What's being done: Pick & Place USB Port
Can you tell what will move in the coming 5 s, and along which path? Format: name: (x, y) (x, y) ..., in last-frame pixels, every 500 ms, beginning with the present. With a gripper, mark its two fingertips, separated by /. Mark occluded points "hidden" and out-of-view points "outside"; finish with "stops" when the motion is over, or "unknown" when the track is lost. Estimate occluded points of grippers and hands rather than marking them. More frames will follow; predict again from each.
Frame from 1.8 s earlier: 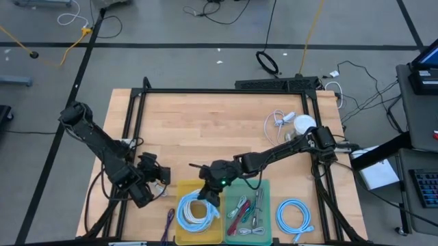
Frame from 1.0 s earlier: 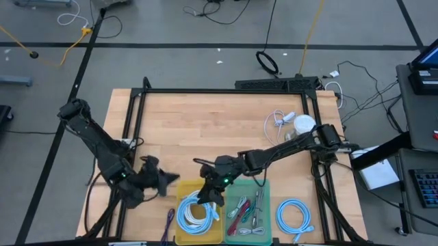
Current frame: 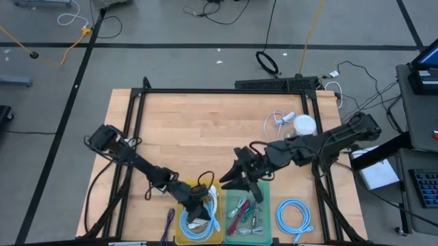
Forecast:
light blue coiled cable: (198, 221) (196, 215) (190, 210) (190, 211) (190, 211) (191, 215) (194, 222) stops
yellow plastic tray: (198, 212) (198, 210) (192, 206) (192, 206) (192, 206) (193, 208) (196, 212) (196, 212) (196, 213) (202, 211) (201, 212)
white coiled cable: (201, 206) (197, 203) (191, 197) (190, 197) (191, 197) (192, 200) (195, 204) (195, 205) (197, 206) (204, 204) (202, 204)
robot's left gripper: (209, 220)/(209, 220) (204, 213)/(204, 213) (201, 208)/(201, 208) (196, 177)/(196, 177) (192, 161)/(192, 161) (199, 177)/(199, 177) (204, 175)/(204, 175) (205, 176)/(205, 176) (207, 181)/(207, 181) (217, 182)/(217, 182) (221, 168)/(221, 168)

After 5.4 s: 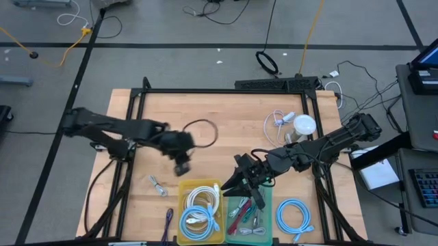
small grey bundled cable: (157, 186) (157, 186) hidden hidden (176, 175) (202, 168) (223, 188) (241, 209) (240, 209) (239, 205) (239, 201)
robot's left gripper: (192, 160)/(192, 160) (154, 190)/(154, 190) (157, 187)/(157, 194) (155, 186)/(152, 196) (166, 185)/(166, 186) (202, 157)/(202, 157) (226, 185)/(226, 185) (244, 205)/(245, 206) (243, 205)/(244, 205) (242, 201)/(245, 202) (244, 201)/(248, 203)
robot's right gripper: (223, 195)/(221, 190) (222, 192)/(220, 187) (220, 187)/(219, 183) (220, 188)/(219, 183) (220, 188)/(219, 184) (221, 188)/(221, 184) (243, 183)/(244, 179) (261, 179)/(261, 174) (271, 192)/(270, 187) (273, 196)/(272, 190) (273, 196)/(272, 190)

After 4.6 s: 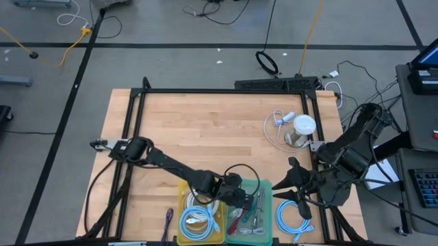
robot's left gripper: (242, 201)/(246, 202) (244, 200)/(248, 203) (203, 207)/(207, 210) (158, 244)/(164, 245) (160, 236)/(166, 238) (163, 238)/(169, 240) (162, 236)/(162, 236) (170, 228)/(170, 228) (164, 208)/(165, 208) (169, 233)/(177, 234) (169, 234)/(177, 235)

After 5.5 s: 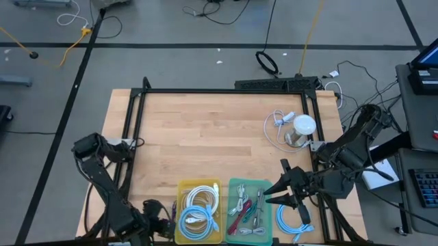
purple bundled cable: (172, 219) (172, 219) (172, 219) (170, 219) (173, 203) (183, 162) (201, 163) (184, 155) (184, 154) (196, 158) (208, 160)
robot's left gripper: (162, 226)/(169, 228) (157, 229)/(164, 231) (162, 229)/(168, 230) (161, 232)/(167, 234) (166, 226)/(166, 226) (186, 169)/(187, 169) (210, 179)/(210, 179) (191, 171)/(191, 171) (200, 176)/(200, 176) (208, 176)/(208, 176) (200, 186)/(201, 188)
robot's right gripper: (265, 200)/(264, 194) (265, 201)/(263, 195) (265, 201)/(263, 195) (265, 201)/(263, 196) (265, 202)/(263, 196) (239, 176)/(239, 170) (205, 174)/(201, 168) (203, 173)/(200, 166) (202, 167)/(199, 160) (202, 166)/(200, 160) (202, 166)/(202, 166)

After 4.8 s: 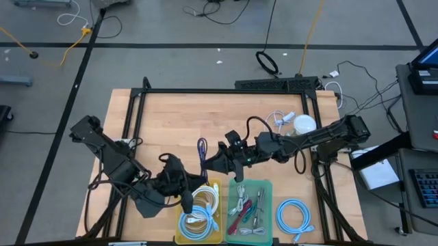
purple bundled cable: (203, 161) (215, 160) (239, 187) (257, 204) (253, 210) (251, 210) stops
robot's left gripper: (208, 177)/(208, 178) (182, 180)/(182, 183) (178, 165)/(180, 167) (181, 161)/(183, 163) (184, 169)/(186, 170) (185, 169)/(187, 171) (185, 169)/(187, 171) (186, 170)/(188, 171) (186, 169)/(188, 170) stops
robot's right gripper: (201, 165)/(201, 164) (213, 157)/(212, 157) (235, 185)/(235, 184) (263, 173)/(263, 173) (261, 201)/(261, 201) (258, 203)/(257, 203) (259, 205)/(259, 205) (254, 209)/(248, 205) (249, 170)/(250, 158) (321, 186)/(321, 180) (314, 204)/(315, 199)

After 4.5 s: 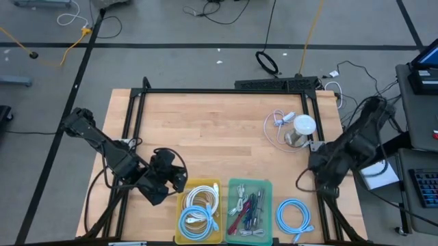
light blue coiled cable: (294, 218) (292, 220) (291, 222) (291, 222) (292, 222) (291, 225) (290, 228) (289, 221) (286, 211) (269, 195) (253, 179)
robot's left gripper: (186, 169)/(187, 170) (187, 166)/(188, 168) (190, 165)/(191, 166) (189, 167)/(191, 168) (189, 167)/(191, 169) (189, 167)/(191, 169) (189, 167)/(191, 169) (189, 167)/(191, 169) (189, 167)/(191, 168) (187, 168)/(189, 169) (202, 157)/(200, 155)
robot's right gripper: (321, 186)/(321, 180) (314, 204)/(315, 199) (285, 211)/(285, 207) (293, 209)/(294, 204) (298, 212)/(298, 206) (295, 219)/(295, 209) (292, 212)/(293, 206) (293, 205)/(294, 205) (298, 200)/(298, 200) (301, 177)/(301, 176) (276, 170)/(276, 169)

